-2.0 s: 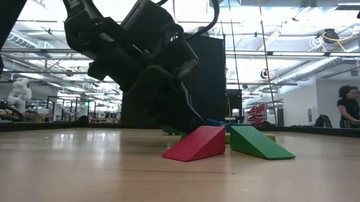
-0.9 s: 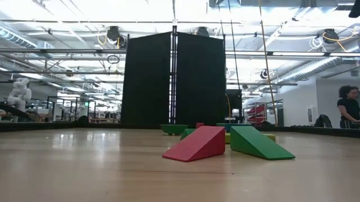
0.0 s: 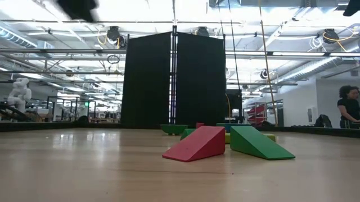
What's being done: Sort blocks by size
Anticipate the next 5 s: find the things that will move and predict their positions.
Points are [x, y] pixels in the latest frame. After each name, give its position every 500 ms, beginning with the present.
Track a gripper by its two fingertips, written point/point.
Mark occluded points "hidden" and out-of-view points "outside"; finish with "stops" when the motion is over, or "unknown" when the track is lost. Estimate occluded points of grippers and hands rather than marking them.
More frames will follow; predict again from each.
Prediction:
red wedge block: [198, 144] [198, 144] [198, 144] [172, 144] [147, 144] [121, 144] [117, 144] [128, 91] hidden hidden hidden
robot's left gripper: [102, 9]/outside [179, 76]/[190, 66] [206, 105]/[229, 98] [186, 145]/[209, 148] [194, 46]/[178, 39] [146, 106]/[101, 109] [132, 137]/[90, 142] [126, 74]/[108, 67] outside outside outside
robot's right gripper: outside/[348, 15] outside/[346, 15] outside/[340, 14] outside/[338, 14] outside/[337, 13] outside/[337, 13] outside/[337, 13] outside/[337, 14] outside/[330, 12] stops

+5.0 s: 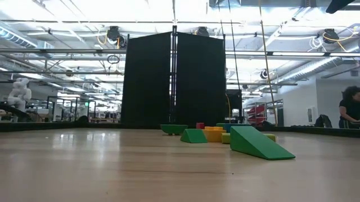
green wedge block: [256, 144] [256, 144] [256, 144] [256, 144] [250, 145] [223, 146] [221, 146] [221, 146] [221, 85] hidden hidden
robot's left gripper: outside outside outside [258, 57]/[240, 56] [265, 101]/[245, 109] [241, 99]/[218, 92] [237, 83]/[206, 79] [231, 130]/[199, 133] [229, 100]/[220, 96] outside outside
robot's right gripper: outside/[330, 13] outside/[329, 12] outside/[329, 12] outside/[329, 12] outside/[329, 12] outside/[329, 12] outside/[329, 11] outside/[329, 11] outside/[328, 11] outside/[316, 5] [284, 10]/[289, 24]

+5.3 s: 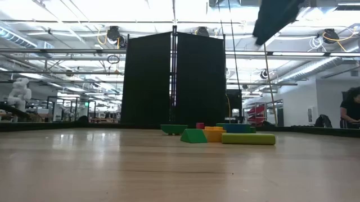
small green triangular block: [193, 136] [193, 136] [193, 136] [191, 136] [190, 136] [190, 136] [190, 136] [190, 136] [190, 136] [187, 136] [181, 136]
orange studded brick: [213, 135] [213, 135] [212, 135] [210, 135] [208, 135] [208, 135] [208, 135] [208, 135] [208, 135] [206, 135] [199, 134]
blue cylinder block: [238, 133] [238, 133] [236, 133] [232, 133] [229, 133] [229, 133] [229, 133] [229, 133] [229, 133] [227, 133] [220, 133]
green rectangular block: [230, 131] [230, 131] [233, 131] [240, 132] [244, 132] [244, 132] [244, 132] [244, 132] [241, 132] [237, 132] [230, 132]
robot's left gripper: outside outside outside outside [57, 6]/outside [213, 22]/[204, 14] [249, 86]/[260, 83] [238, 104]/[246, 109] [234, 113]/[247, 116] [232, 115]/[248, 118] [218, 83]/[237, 77]
robot's right gripper: [254, 37]/[257, 45] [238, 90]/[226, 90] [260, 126]/[248, 123] [262, 126]/[251, 124] [249, 87]/[251, 89] [278, 6]/[280, 29] outside/[295, 17] outside/[299, 16] outside/[299, 18] outside/[299, 18] outside/[305, 14]

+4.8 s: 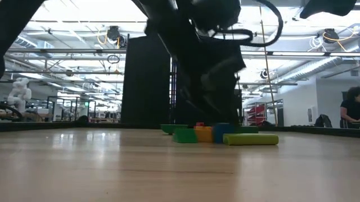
small green triangular block: [184, 136] [177, 136] [170, 136] [162, 137] [159, 137] stops
orange studded brick: [203, 135] [195, 134] [187, 134] [180, 134] [176, 134] stops
blue cylinder block: [224, 133] [216, 133] [209, 133] [202, 133] [199, 134] stops
green rectangular block: [232, 132] [226, 132] [224, 132] [222, 132] [230, 118] hidden hidden hidden hidden hidden hidden
robot's left gripper: [216, 117]/[231, 118] [232, 74]/[229, 74] [234, 94]/[220, 99] [227, 124]/[206, 131] [227, 112]/[222, 114] [245, 11]/[248, 4] outside outside outside outside [223, 25]/[224, 6]
robot's right gripper: outside/[302, 16] outside/[304, 13] outside/[305, 13] outside/[305, 13] outside/[295, 9] outside outside outside outside outside outside

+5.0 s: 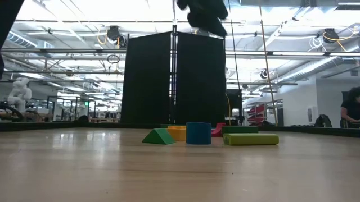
long dark green block: [240, 132] [240, 132] [240, 132] [241, 128] [240, 79] [236, 1] [234, 1] [235, 0] [236, 1] hidden hidden
red arch block: [209, 130] [209, 130] [206, 130] [200, 130] stops
robot's left gripper: [225, 27]/[227, 9] [233, 93]/[237, 89] [228, 119]/[232, 121] [229, 121]/[229, 121] [230, 47]/[231, 45] outside outside outside outside [221, 20]/[220, 7] [240, 83]/[244, 75]
robot's right gripper: outside outside outside outside outside outside outside outside/[254, 2] outside outside outside

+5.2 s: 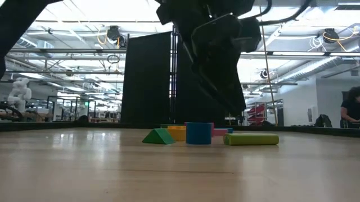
lime green flat block: [251, 139] [251, 139] [251, 139] [248, 96] [245, 52] [245, 21] [246, 18] [247, 13] [246, 9] [245, 6] [244, 5]
robot's left gripper: [237, 100]/[242, 93] [237, 111]/[246, 108] [224, 132]/[229, 133] [227, 117]/[230, 116] [228, 34]/[232, 30] [227, 21]/[231, 17] [227, 17]/[231, 13] [230, 13]/[234, 9] [228, 9]/[233, 4] [229, 7]/[233, 3] [229, 5]/[234, 1]
robot's right gripper: outside outside outside outside outside/[356, 10] outside/[290, 14] outside/[267, 11] outside/[261, 11] outside/[261, 16] outside/[253, 15] [245, 1]/[247, 9]

